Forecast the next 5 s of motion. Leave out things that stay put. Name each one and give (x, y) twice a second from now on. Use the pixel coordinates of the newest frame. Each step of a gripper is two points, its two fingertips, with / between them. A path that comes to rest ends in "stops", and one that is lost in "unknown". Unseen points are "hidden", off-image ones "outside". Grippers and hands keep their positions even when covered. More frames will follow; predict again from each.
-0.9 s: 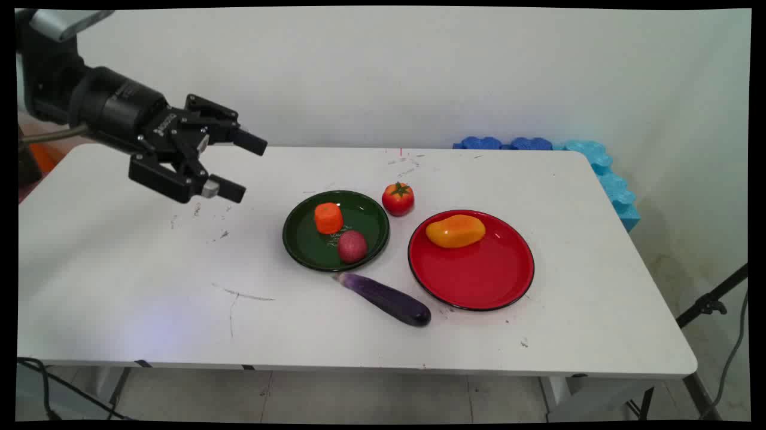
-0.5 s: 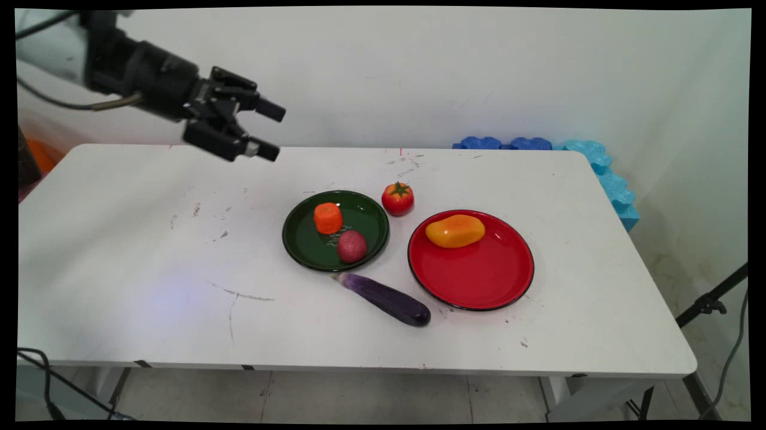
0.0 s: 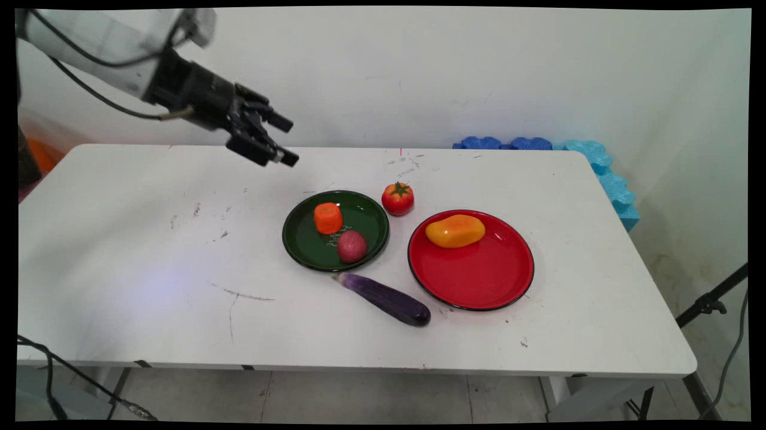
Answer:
small orange fruit: (328, 217) (328, 217) (328, 217) (328, 217) (328, 218) (330, 222) (336, 234) (341, 246) (346, 272) (351, 308) (358, 324)
black robot gripper: (297, 160)/(291, 127) (302, 200)/(296, 167) (315, 218)/(307, 187) (328, 223)/(320, 195) (337, 222)/(329, 200) (340, 225)/(331, 205) (345, 237)/(337, 215) (350, 249)/(343, 226) (354, 277)/(347, 250) (357, 316)/(351, 280) (363, 333)/(364, 299)

